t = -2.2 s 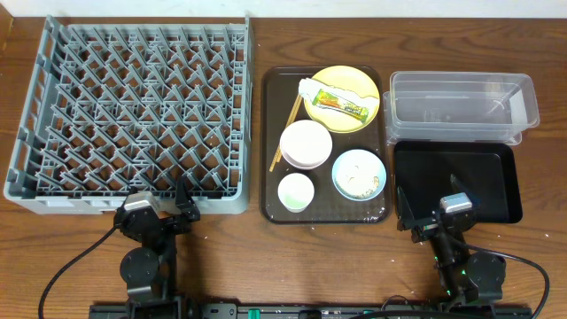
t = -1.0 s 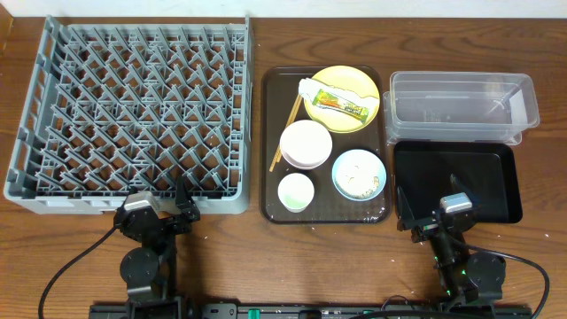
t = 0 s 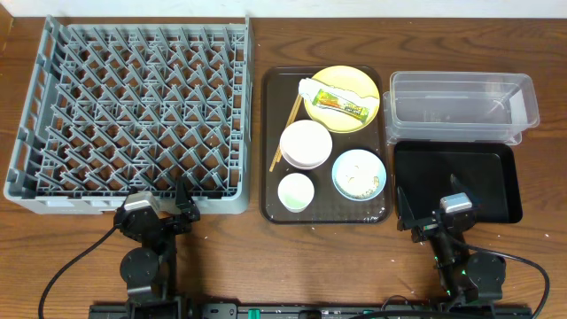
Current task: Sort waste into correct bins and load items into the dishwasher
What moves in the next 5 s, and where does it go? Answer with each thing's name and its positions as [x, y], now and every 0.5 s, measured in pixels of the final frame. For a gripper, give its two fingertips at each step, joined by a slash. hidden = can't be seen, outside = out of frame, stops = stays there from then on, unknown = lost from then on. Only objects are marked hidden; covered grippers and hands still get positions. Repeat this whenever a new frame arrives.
green and yellow snack wrapper: [341, 105] [341, 105] [341, 105] [341, 105] [341, 105] [341, 105] [342, 105] [343, 106] [344, 104] [367, 89] [450, 72]
white paper napkin: [338, 97] [338, 97] [338, 97] [338, 97] [338, 97] [338, 97] [338, 97] [338, 97] [339, 95] [365, 81] [461, 81]
robot's right gripper: [400, 187]/[449, 176] [402, 185]/[451, 174] [394, 189]/[441, 174] [395, 160]/[446, 133] [371, 71]/[406, 40] [341, 63]/[374, 39] [325, 96]/[348, 75] [322, 115]/[342, 93] [335, 102]/[335, 102] [353, 66]/[353, 66] [481, 63]/[481, 63]

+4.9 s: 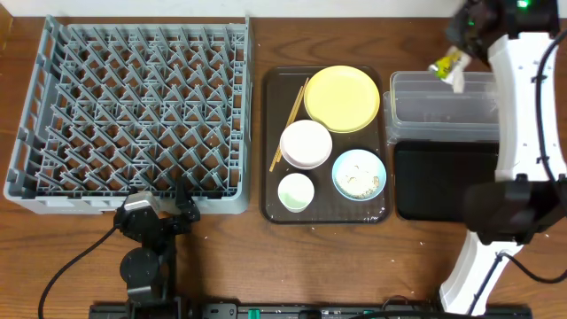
green and yellow snack wrapper: [447, 64] [447, 86] [441, 94] [439, 99] stops
white paper napkin: [458, 70] [462, 100] [459, 107] stops
light blue bowl: [359, 175] [359, 175] [359, 175] [359, 175] [359, 175] [359, 175] [359, 175] [368, 171] [385, 166] [409, 169] [437, 178]
rice and food scraps: [359, 177] [359, 177] [359, 177] [359, 177] [359, 177] [359, 177] [359, 177] [368, 174] [386, 169] [413, 174] [444, 193]
robot's right gripper: [474, 47]/[474, 47] [472, 95]/[473, 103] [469, 51]/[486, 77] [367, 97]/[406, 101] [330, 153]/[354, 150] [329, 176]/[340, 174] [331, 181]/[336, 180] [337, 184]/[337, 184] [340, 182]/[340, 182] [396, 165]/[396, 165] [433, 173]/[433, 173]

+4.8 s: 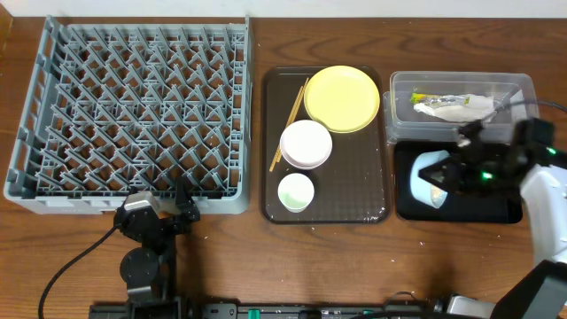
light blue bowl: [431, 179] [447, 176] [446, 163] [448, 165] [444, 167] [440, 168] [416, 164] [373, 162] [359, 173] stops
rice and food scraps: [438, 187] [453, 201] [450, 197] [447, 195] stops
robot's right gripper: [421, 173]/[421, 173] [444, 172]/[444, 172] [451, 158]/[451, 158] [462, 157]/[462, 157] [469, 157]/[469, 157] [465, 160]/[465, 160] [415, 143]/[415, 143] [344, 170]/[344, 170] [340, 185]/[340, 185] [324, 174]/[341, 168] [306, 171]/[325, 166]

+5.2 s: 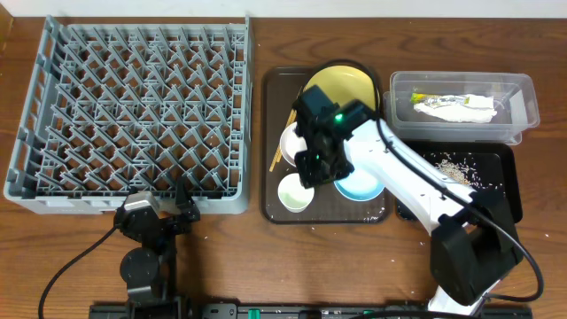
pale greenish-white cup: [296, 192] [297, 192] [307, 179] [319, 149] [318, 143] [316, 132] [314, 121] [311, 109] [287, 124] [270, 136] [271, 140]
robot's left gripper: [137, 187]/[180, 178] [137, 187]/[180, 178] [137, 187]/[180, 178] [137, 187]/[180, 178] [159, 188]/[183, 174] [186, 178]/[190, 170] [219, 141]/[228, 139] [266, 150]/[264, 131] [269, 154]/[267, 131] stops
robot's right gripper: [303, 184]/[322, 179] [309, 189]/[317, 188] [315, 191]/[315, 191] [338, 145]/[338, 145] [333, 141]/[333, 141] [324, 131]/[324, 131] [316, 121]/[316, 121] [323, 106]/[323, 106] [290, 120]/[290, 120] [276, 134]/[276, 134] [275, 143]/[275, 143]

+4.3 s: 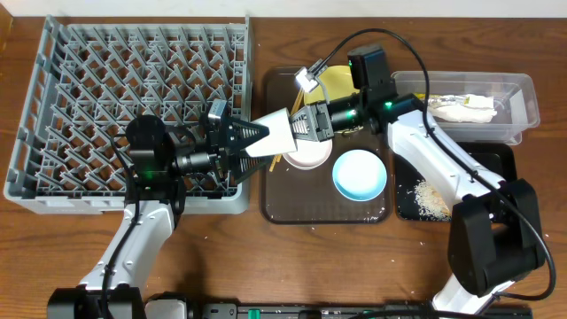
pale greenish-white cup: [270, 135] [271, 139] [271, 142] [271, 146] [253, 131] [234, 120] [214, 110] [208, 124] [211, 154] [215, 179] [220, 181]
robot's left gripper: [269, 155]/[267, 133] [270, 156]/[267, 133] [269, 154]/[268, 137] [269, 153]/[268, 140] [250, 139]/[248, 127] [219, 97]/[216, 85] [195, 96]/[197, 74] [192, 163]/[216, 147] [195, 173]/[221, 161] [198, 179]/[226, 167] [194, 181]/[229, 168]
robot's right gripper: [277, 132]/[277, 132] [277, 141]/[277, 141] [275, 144]/[275, 144] [274, 146]/[276, 144] [307, 120]/[320, 124] [326, 133]/[358, 129] [334, 134]/[371, 127] stops

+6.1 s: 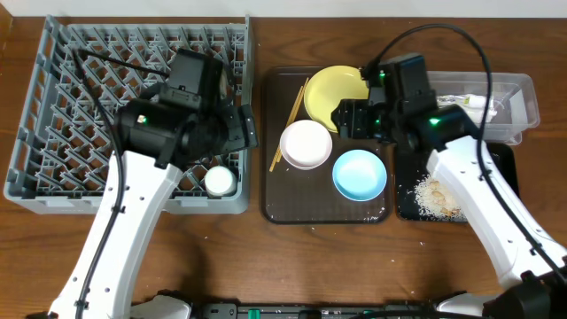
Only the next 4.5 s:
robot's left gripper: [214, 137]/[255, 130] [217, 137]/[258, 129] [218, 135]/[258, 127] [267, 134]/[301, 133] [288, 136]/[319, 141] [321, 144]/[341, 159] [323, 144]/[342, 156] [311, 136]/[330, 146] [280, 121]/[301, 129] [281, 130]/[297, 138]
robot's right gripper: [333, 116]/[360, 117] [329, 127]/[341, 129] [325, 128]/[341, 132] [373, 93]/[402, 104] [408, 98]/[440, 112] [407, 99]/[440, 112] [407, 99]/[440, 111] [407, 99]/[440, 111] [404, 98]/[443, 112] [402, 98]/[445, 113]

